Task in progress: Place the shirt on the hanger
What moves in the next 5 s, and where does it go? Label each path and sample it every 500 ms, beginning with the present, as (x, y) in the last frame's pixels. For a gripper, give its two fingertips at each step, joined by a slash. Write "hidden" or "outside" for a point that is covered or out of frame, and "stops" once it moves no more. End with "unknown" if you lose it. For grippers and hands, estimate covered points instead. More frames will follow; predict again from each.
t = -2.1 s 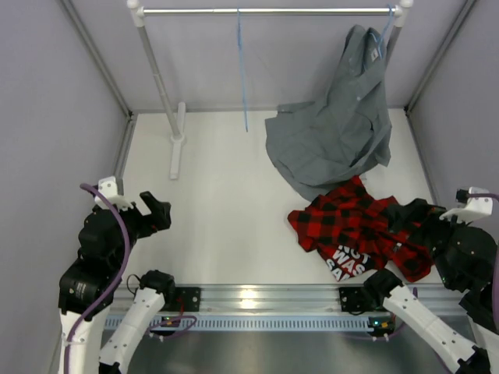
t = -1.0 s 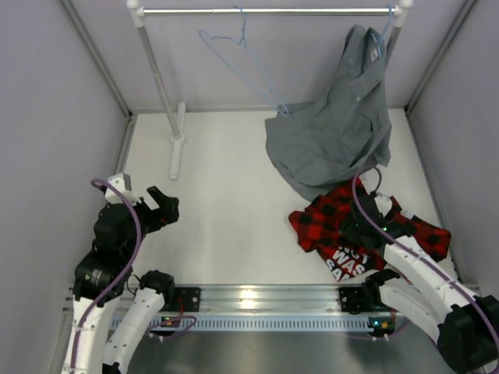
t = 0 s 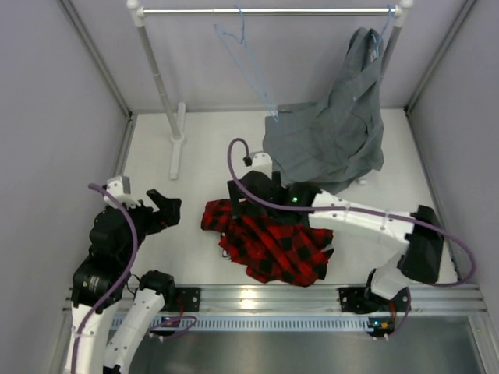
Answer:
red and black plaid shirt: (273, 236) (273, 235) (273, 235) (273, 235) (273, 235) (273, 235) (274, 231) (277, 204) (263, 185) (263, 229) (264, 234)
robot's left gripper: (153, 208)/(179, 200) (209, 244)/(235, 243) (220, 236)/(237, 237) (226, 238)/(226, 238) (241, 214)/(241, 214) (241, 214)/(241, 214) (238, 212)/(238, 212) (212, 139)/(212, 139) (206, 110)/(206, 110) (239, 174)/(239, 174) (254, 177)/(254, 177)
robot's right gripper: (234, 205)/(264, 198) (289, 213)/(317, 207) (302, 215)/(329, 210) (297, 233)/(320, 224) (277, 275)/(295, 264) (256, 261)/(274, 257) (266, 260)/(267, 260) (299, 153)/(300, 153) (333, 102)/(334, 101) (313, 171)/(314, 170) (310, 174)/(325, 171)

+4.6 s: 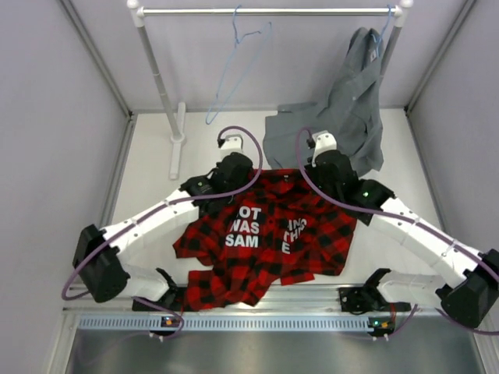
light blue wire hanger: (239, 65) (241, 65) (240, 64) (241, 63) (241, 63) (244, 60) (248, 57) (249, 58) (246, 61) (249, 62) (260, 62)
robot's left gripper: (244, 179)/(244, 179) (254, 178)/(254, 178) (253, 210)/(253, 210) (258, 211)/(258, 211) (260, 217)/(260, 217) (261, 217)/(261, 217) (261, 219)/(261, 219) stops
robot's right gripper: (313, 176)/(314, 175) (304, 176)/(329, 171) (287, 169)/(310, 166) (234, 104)/(260, 104) (210, 98)/(235, 94) (204, 88)/(224, 85) (217, 83)/(232, 82) (230, 83)/(241, 82) (245, 78)/(253, 78) (258, 90)/(262, 89) (260, 88)/(261, 88)

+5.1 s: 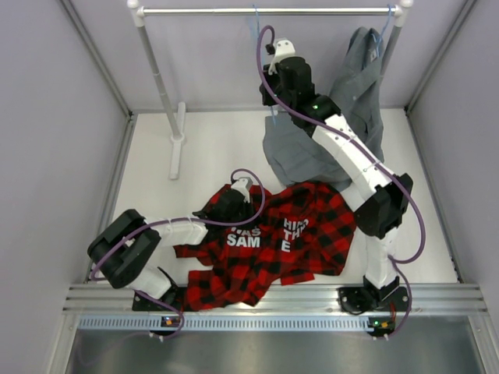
light blue wire hanger: (263, 62) (263, 64) (260, 63) (264, 64) (265, 65) (264, 57) (265, 54) (293, 102) (312, 161) (320, 195) (314, 202)
robot's left gripper: (262, 221)/(262, 221) (262, 222)/(262, 222) (262, 222)/(262, 222) (263, 222)/(263, 222) (263, 223)/(263, 223) (263, 223)/(263, 223) (262, 222)/(262, 222) (259, 214)/(259, 214) (256, 200)/(256, 200) (253, 184)/(253, 184) (255, 181)/(255, 181)
robot's right gripper: (260, 88)/(261, 88) (266, 86)/(268, 86) (268, 98)/(270, 97) (270, 96)/(273, 95) (272, 95)/(272, 95) (273, 83)/(274, 83) (273, 78)/(274, 78) (300, 117)/(301, 117) (343, 192)/(344, 191) (337, 222)/(337, 222) (335, 225)/(336, 225)

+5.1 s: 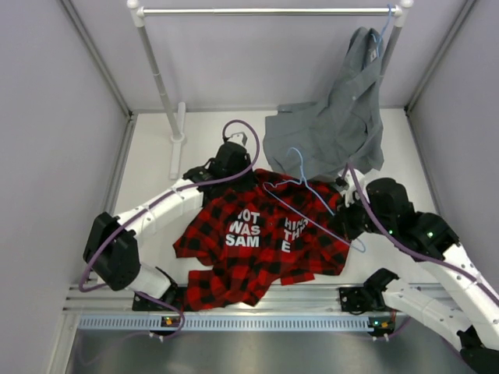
light blue wire hanger: (310, 203) (292, 198) (286, 202) (280, 199) (281, 204) (283, 206) (289, 204) (294, 201) (297, 202) (300, 205) (297, 207)
robot's left gripper: (257, 182)/(257, 182) (258, 183)/(258, 183) (254, 197)/(254, 197) (251, 202)/(251, 202) (255, 201)/(255, 201) (276, 208)/(276, 208) (270, 198)/(270, 198) (277, 198)/(286, 208) (244, 158)/(269, 187) (262, 129)/(271, 170) (280, 170)/(273, 204)
robot's right gripper: (327, 225)/(327, 224) (305, 217)/(306, 216) (296, 218)/(296, 217) (296, 210)/(296, 209) (296, 215)/(296, 214) (292, 213)/(292, 212) (300, 214)/(300, 213) (301, 211)/(301, 211) (304, 210)/(304, 209) (306, 215)/(306, 214) (305, 218)/(305, 217)

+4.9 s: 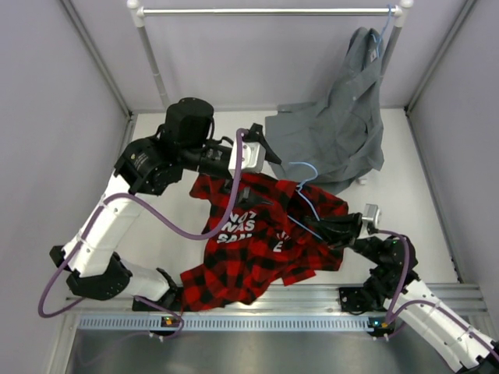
light blue wire hanger: (298, 206) (293, 211) (295, 213) (293, 214) (292, 209) (292, 196) (286, 174) (284, 173) (282, 175) (274, 182) (270, 185)
robot's left gripper: (280, 164)/(274, 203) (288, 175)/(282, 204) (287, 188)/(283, 204) (287, 194)/(284, 204) (284, 198)/(284, 199) (283, 183)/(283, 185) (278, 165)/(278, 166) (274, 167)/(275, 168) (273, 167)/(273, 168) (260, 177)/(261, 178) (254, 182)/(254, 183)
robot's right gripper: (305, 217)/(306, 216) (303, 222)/(303, 222) (304, 223)/(304, 222) (305, 223)/(305, 222) (307, 222)/(309, 215) (330, 198)/(352, 188) (305, 211)/(316, 209) (299, 204)/(308, 202) (305, 198)/(306, 198) (317, 190)/(318, 190) (321, 187)/(321, 187)

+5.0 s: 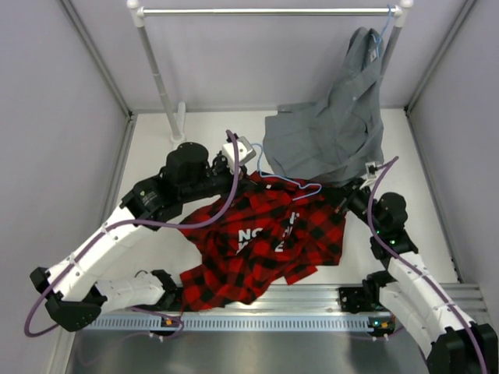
red and black plaid shirt: (261, 234) (261, 229) (263, 215) (262, 219) (263, 234) (264, 241) (265, 242) (265, 242) (269, 237) (280, 229) (290, 231)
light blue wire hanger: (270, 185) (265, 182) (284, 157) (287, 169) (289, 201) (288, 214) (288, 218) (288, 218) (301, 212) (330, 210) (338, 215)
robot's left gripper: (254, 182)/(254, 183) (248, 184)/(249, 185) (276, 139)/(277, 140) (280, 161)/(281, 161) (283, 196)/(283, 197) (282, 206)/(282, 207) (283, 209)/(283, 210) (283, 206)/(283, 210) (259, 162)/(272, 194) (214, 168)/(241, 185) (236, 168)/(258, 182)
robot's right gripper: (321, 187)/(321, 187) (325, 170)/(326, 170) (299, 188)/(299, 187) (307, 212)/(316, 205) (295, 172)/(306, 159) (297, 193)/(300, 177) (282, 190)/(283, 178) (278, 186)/(278, 185) (296, 178)/(296, 177) (330, 172)/(330, 171) (335, 179)/(336, 178)

